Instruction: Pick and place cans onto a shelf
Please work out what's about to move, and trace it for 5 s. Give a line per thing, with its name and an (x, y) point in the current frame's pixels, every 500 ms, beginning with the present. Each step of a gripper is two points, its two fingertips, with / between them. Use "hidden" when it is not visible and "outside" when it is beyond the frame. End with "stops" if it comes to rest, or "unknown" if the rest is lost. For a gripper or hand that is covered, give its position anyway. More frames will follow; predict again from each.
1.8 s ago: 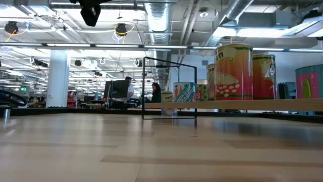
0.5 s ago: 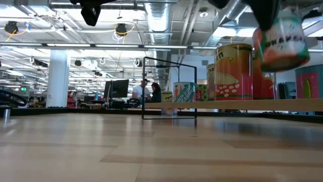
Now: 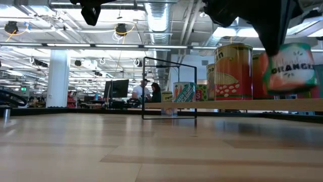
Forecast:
mandarin oranges can: (288, 69) (296, 76) (296, 78) stops
robot's left gripper: outside outside outside outside outside (124, 12)/(124, 12) (137, 36)/(137, 36) (150, 63)/(150, 63) (159, 80)/(159, 79) (166, 88)/(165, 89) (167, 94)/(166, 96)
robot's right gripper: (274, 56)/(274, 56) (281, 65)/(281, 65) (280, 64)/(286, 64) (283, 49)/(291, 52) outside outside (208, 18)/(208, 19) (199, 26)/(199, 27) (199, 29)/(199, 29) stops

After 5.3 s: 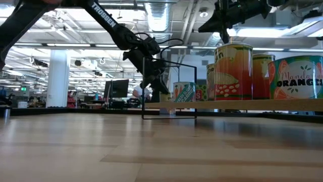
peaches can: (168, 103) (145, 88) (122, 74) (103, 80) (123, 70) (129, 80) (135, 90) (140, 98) (140, 98) (138, 98) (162, 73)
robot's left gripper: (166, 95)/(166, 95) (148, 80)/(148, 80) (128, 59)/(128, 59) (113, 64)/(113, 64) (128, 48)/(128, 48) (138, 73)/(138, 73) (147, 72)/(147, 72) (150, 58)/(150, 53) (136, 62)/(135, 60) (139, 77)/(139, 77) (169, 36)/(169, 36)
robot's right gripper: (199, 29)/(199, 29) (199, 29)/(199, 29) (199, 29)/(199, 29) (197, 25)/(197, 25) (195, 12)/(195, 12) (194, 10)/(194, 10) (194, 9)/(194, 10) (195, 9)/(194, 10) (199, 9)/(199, 9) (213, 8)/(213, 9) outside

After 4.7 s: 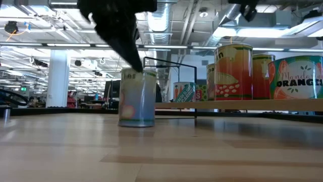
peaches can: (137, 98) (179, 57) (185, 62) (192, 72) (194, 78) (193, 80) stops
robot's left gripper: (141, 72)/(141, 72) (177, 32)/(177, 32) (185, 36)/(185, 36) (192, 48)/(192, 48) (192, 60)/(192, 60) (198, 57)/(198, 57) (201, 55)/(203, 54) (205, 26)/(206, 24) (221, 10)/(221, 10) (199, 11)/(199, 11) (148, 23)/(148, 23)
robot's right gripper: (227, 1)/(226, 1) outside outside outside outside outside outside outside outside (248, 16)/(248, 17) (257, 31)/(257, 31)

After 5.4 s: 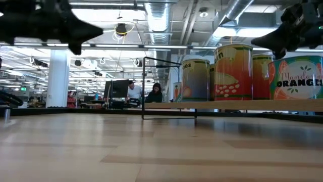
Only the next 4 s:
robot's left gripper: (106, 30)/(106, 30) (88, 42)/(88, 42) stops
robot's right gripper: (253, 39)/(253, 40) (247, 49)/(247, 49) (247, 54)/(247, 55) stops

